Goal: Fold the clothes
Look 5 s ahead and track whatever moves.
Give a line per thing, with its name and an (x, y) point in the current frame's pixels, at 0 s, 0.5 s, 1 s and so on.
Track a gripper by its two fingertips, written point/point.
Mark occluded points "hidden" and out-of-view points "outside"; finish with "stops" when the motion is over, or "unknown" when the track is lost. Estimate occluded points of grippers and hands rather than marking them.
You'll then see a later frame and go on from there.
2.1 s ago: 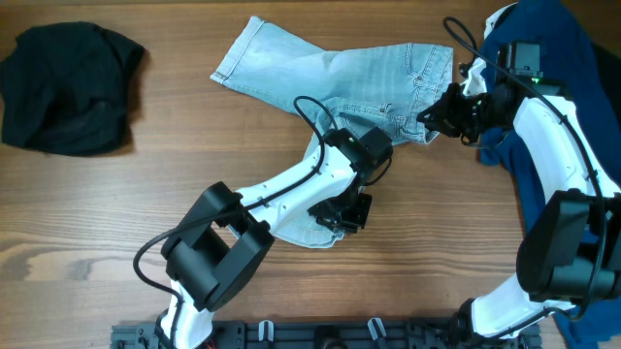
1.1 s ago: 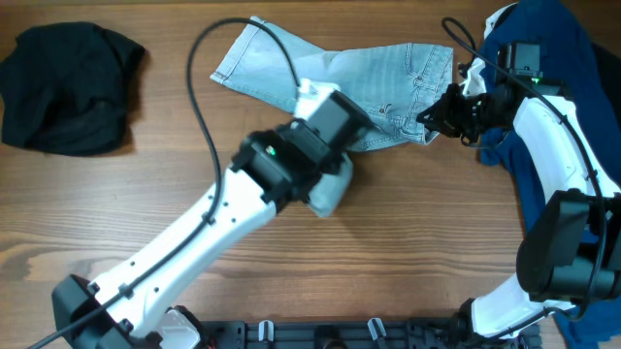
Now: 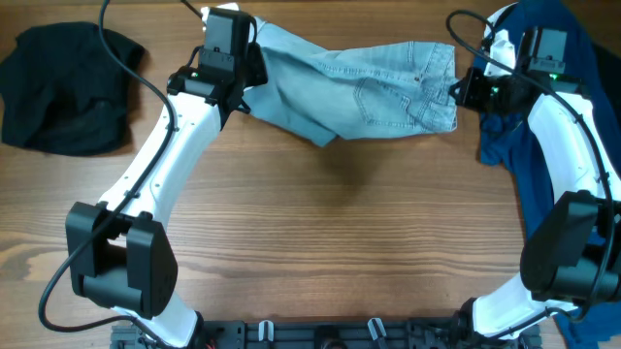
light blue denim shorts: (342, 85) (342, 72) (345, 68) (347, 70) (353, 66) stops
robot's left gripper: (243, 57)/(243, 57) (228, 19)/(228, 19) (228, 26)/(228, 26) (224, 34)/(247, 32) (216, 81)/(256, 74) (262, 102)/(300, 92) (267, 111)/(304, 98) (267, 112)/(304, 98) (269, 107)/(305, 91) (277, 102)/(308, 86) (280, 107)/(280, 107)
robot's right gripper: (452, 89)/(453, 89) (460, 73)/(460, 73) (470, 51)/(470, 51) (440, 46)/(473, 45) (443, 73)/(481, 85) (419, 99)/(450, 116) (420, 76)/(449, 88) (435, 83)/(435, 83) (416, 87)/(446, 101) (406, 101)/(433, 117) (402, 103)/(425, 121)

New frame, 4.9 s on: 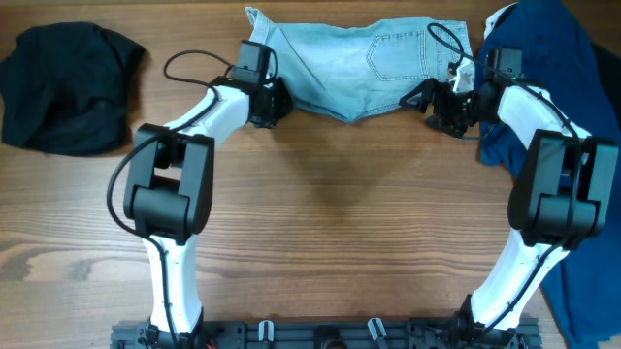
light blue denim shorts: (356, 64) (356, 64) (356, 64) (356, 64) (356, 64) (356, 64) (356, 64) (355, 66) (352, 69) (349, 74) (336, 80)
robot's left gripper: (286, 107)/(286, 107) (265, 104)/(291, 78) (274, 81)/(299, 56) (270, 89)/(299, 65) (269, 101)/(297, 75) (268, 100)/(298, 77) (268, 101)/(298, 78) (268, 104)/(298, 81) (271, 108)/(300, 84) (263, 114)/(294, 93) (265, 114)/(296, 97)
robot's right gripper: (402, 103)/(426, 121) (402, 101)/(426, 118) (403, 86)/(425, 102) (483, 53)/(497, 74) (439, 54)/(455, 69) (468, 54)/(464, 66) (508, 52)/(497, 70) (454, 72)/(459, 93) (447, 85)/(447, 86) (441, 117)/(441, 118) (437, 116)/(438, 117)

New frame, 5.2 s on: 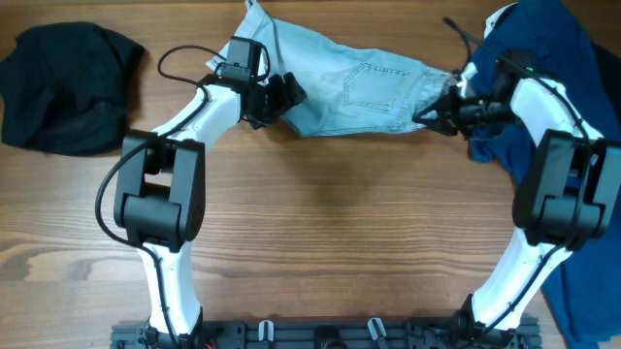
light blue denim shorts: (328, 82) (324, 91) (334, 140) (345, 175) (347, 176) stops
robot's left gripper: (273, 112)/(302, 96) (291, 128)/(291, 128) (319, 201)/(319, 201) (312, 227)/(355, 216) (350, 232)/(394, 218) (337, 198)/(378, 175) (265, 156)/(295, 123) (198, 144)/(227, 112) (187, 181)/(225, 152) (217, 175)/(255, 150) (227, 184)/(266, 159)
robot's right gripper: (414, 119)/(415, 120) (433, 96)/(433, 96) (446, 125)/(446, 125) (429, 134)/(459, 161) (482, 96)/(510, 129) (479, 87)/(508, 113) (436, 83)/(465, 91) (426, 83)/(456, 87) (426, 83)/(456, 87) (417, 99)/(442, 105) (424, 95)/(435, 98)

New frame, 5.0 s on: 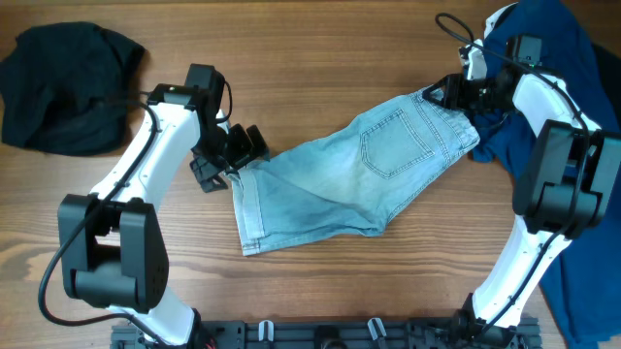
light blue denim shorts: (349, 177) (349, 173) (348, 146) (345, 95) (399, 60) (369, 44) (340, 68) (400, 39) (362, 13) (349, 8) (397, 43)
robot's left gripper: (227, 184)/(266, 159) (248, 170)/(248, 170) (254, 129)/(254, 129) (254, 49)/(254, 49) outside outside (102, 21)/(102, 21) outside outside outside outside
robot's right gripper: (424, 95)/(435, 98) (429, 96)/(429, 96) (442, 60)/(443, 60) (471, 26)/(472, 26) outside outside outside outside outside outside outside

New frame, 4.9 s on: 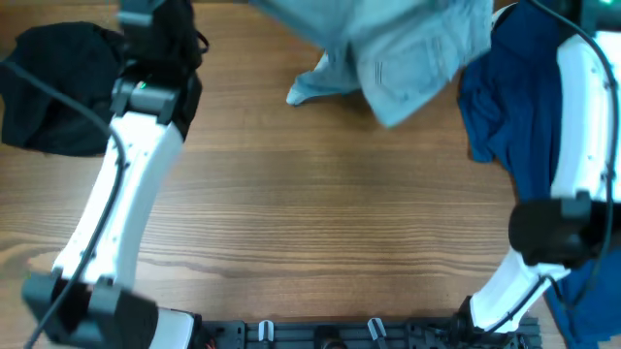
light blue denim shorts: (396, 41) (400, 52) (396, 52) (395, 58) (391, 71) (388, 85) (386, 122) (380, 142) (376, 145) (371, 149) (367, 152)
robot's left gripper: outside outside outside (276, 41)/(276, 41) (286, 30)/(286, 30) (288, 28)/(288, 28) (288, 31)/(288, 31) (299, 54)/(301, 54) (316, 86)/(335, 83) (325, 82)/(325, 82) (273, 122)/(273, 122)
robot's right gripper: outside outside outside outside (429, 41)/(429, 40) (386, 91)/(386, 91) (348, 121)/(365, 85) (401, 46)/(442, 35) (392, 53)/(428, 48) (392, 55)/(427, 50) (399, 33)/(438, 34)

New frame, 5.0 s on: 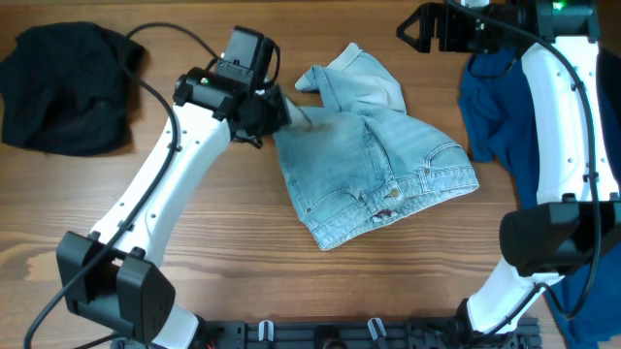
light blue denim shorts: (367, 152) (347, 172) (344, 185) (344, 185) (344, 185) (344, 183) (307, 168) (284, 159) (285, 159) (285, 159) (292, 152)
robot's left gripper: (273, 122)/(273, 122) (287, 236)/(287, 236) (312, 146)/(341, 139) (275, 110)/(300, 102) (293, 77)/(320, 69) (310, 75)/(311, 75) (212, 74)/(213, 74) (180, 98)/(210, 72) (210, 83)/(247, 59) (205, 90)/(242, 66) (204, 93)/(242, 69)
robot's right gripper: (399, 33)/(438, 34) (399, 44)/(439, 48) (401, 70)/(443, 82) (371, 82)/(413, 86) (372, 87)/(414, 90) (372, 87)/(414, 91) (372, 86)/(414, 88) (371, 83)/(413, 86) (366, 132)/(402, 140) (356, 191)/(381, 199) (361, 179)/(362, 179)

